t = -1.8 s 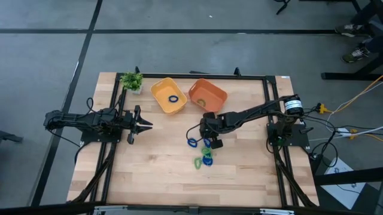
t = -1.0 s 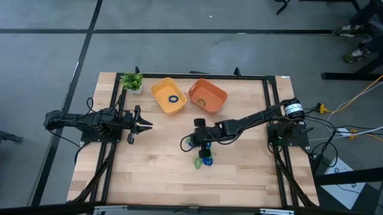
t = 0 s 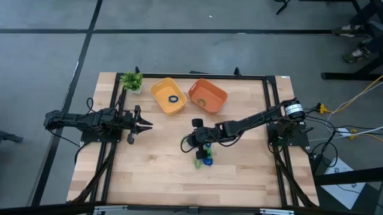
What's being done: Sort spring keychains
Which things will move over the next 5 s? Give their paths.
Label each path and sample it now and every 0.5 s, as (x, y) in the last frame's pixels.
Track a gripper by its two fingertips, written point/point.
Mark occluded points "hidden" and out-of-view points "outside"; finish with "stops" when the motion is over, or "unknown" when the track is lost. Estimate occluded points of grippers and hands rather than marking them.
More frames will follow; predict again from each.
green spring keychain: (187, 141) (186, 128) (187, 115) (199, 102) (208, 97) hidden (206, 103) hidden hidden (206, 103) (206, 103)
robot's right gripper: (187, 140)/(187, 140) (187, 129)/(186, 128) (188, 116)/(188, 115) (201, 100)/(201, 100) (210, 98)/(211, 97) (209, 97)/(210, 94) (206, 98)/(208, 94) (199, 108)/(201, 103) (197, 123)/(198, 117) (198, 136)/(198, 131) (198, 138)/(198, 133)

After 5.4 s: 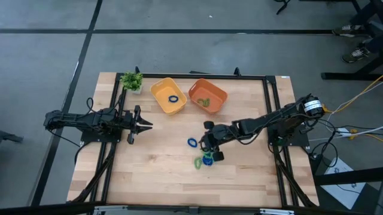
robot's right gripper: (200, 149)/(199, 143) (208, 157)/(206, 152) (211, 156)/(209, 150) (202, 141)/(200, 136) (198, 134)/(197, 128) (195, 137)/(194, 132) (194, 138)/(194, 133) (192, 141)/(193, 135) (192, 142)/(193, 137) (195, 140)/(196, 136) (196, 137)/(196, 136)

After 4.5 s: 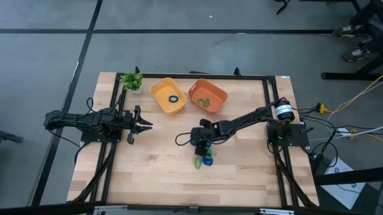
blue spring keychain: (194, 142) (192, 140) (188, 135) (180, 122) (174, 105) (168, 88) (170, 90) (172, 98) stops
robot's right gripper: (195, 140)/(196, 136) (196, 137)/(196, 136) (190, 135)/(190, 134) (177, 123)/(177, 123) (170, 102)/(170, 102) (167, 83)/(168, 82) (173, 90)/(173, 90) (172, 92)/(174, 89) (176, 100)/(177, 96) (189, 124)/(189, 120) (197, 128)/(197, 124)

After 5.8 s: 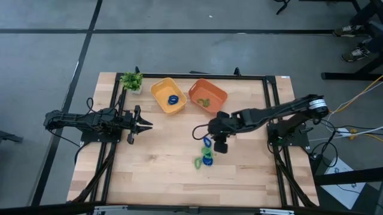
blue spring keychain: (207, 142) (207, 142) (207, 142) (207, 142) hidden hidden hidden hidden hidden hidden (195, 111)
robot's right gripper: (211, 137)/(212, 133) (209, 134)/(211, 131) (208, 138)/(210, 135) (209, 141)/(210, 138) (213, 139)/(215, 136) (214, 136)/(214, 136) (212, 135)/(212, 135) (206, 132)/(206, 132) (206, 130)/(206, 130) (213, 122)/(214, 122) (194, 107)/(194, 107)

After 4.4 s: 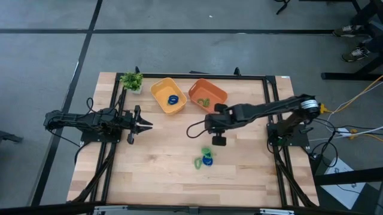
blue spring keychain: hidden (197, 113) (183, 100) (174, 94) (170, 94) (168, 97) (165, 106) stops
robot's right gripper: (212, 126)/(212, 125) (199, 111)/(199, 110) (178, 98)/(178, 98) (177, 91)/(177, 91) (172, 92)/(172, 91) (170, 92)/(171, 89) (173, 96)/(175, 91) (188, 119)/(188, 114) (204, 135)/(203, 130) (211, 138)/(211, 133) (207, 152)/(207, 147)

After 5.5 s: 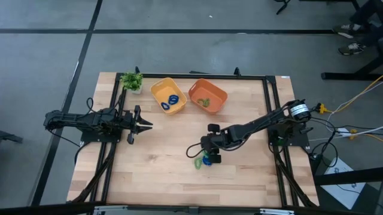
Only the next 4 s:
green spring keychain: (206, 151) (206, 151) (206, 151) (206, 151) (206, 150) hidden hidden (197, 114) (199, 101)
robot's right gripper: (206, 148)/(206, 143) (208, 150)/(207, 145) (206, 149)/(206, 144) (204, 149)/(204, 147) (204, 146)/(204, 146) (204, 147)/(204, 146) (201, 141)/(201, 140) (196, 118)/(196, 117) (200, 100)/(200, 99)

